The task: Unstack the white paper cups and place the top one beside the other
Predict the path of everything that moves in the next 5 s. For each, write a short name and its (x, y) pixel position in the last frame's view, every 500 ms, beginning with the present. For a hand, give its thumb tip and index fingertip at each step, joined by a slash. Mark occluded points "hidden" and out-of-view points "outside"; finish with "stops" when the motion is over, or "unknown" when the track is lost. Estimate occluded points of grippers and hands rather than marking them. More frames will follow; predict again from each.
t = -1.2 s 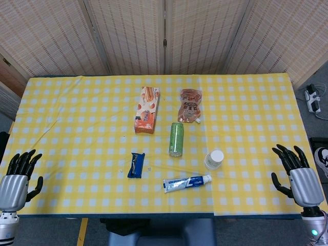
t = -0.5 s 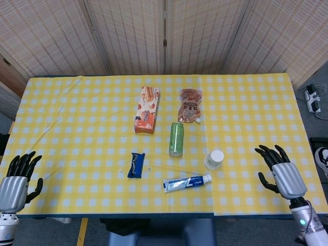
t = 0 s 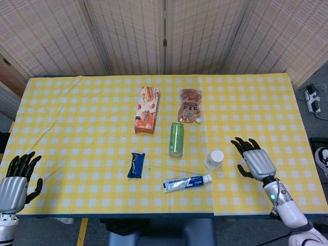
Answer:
white paper cup: (214, 159) (214, 159) (214, 159) (214, 159) (215, 158) (212, 155) (208, 154) (198, 156) (197, 158) (197, 159) (196, 160)
right hand: (238, 165)/(231, 141) (222, 165)/(212, 143) (220, 164)/(210, 146) (219, 163)/(211, 147) (219, 162)/(211, 148) (219, 159)/(210, 145) (215, 159)/(206, 144) (205, 160)/(196, 146) (203, 161)/(195, 148) (203, 162)/(194, 148) (202, 162)/(192, 147)

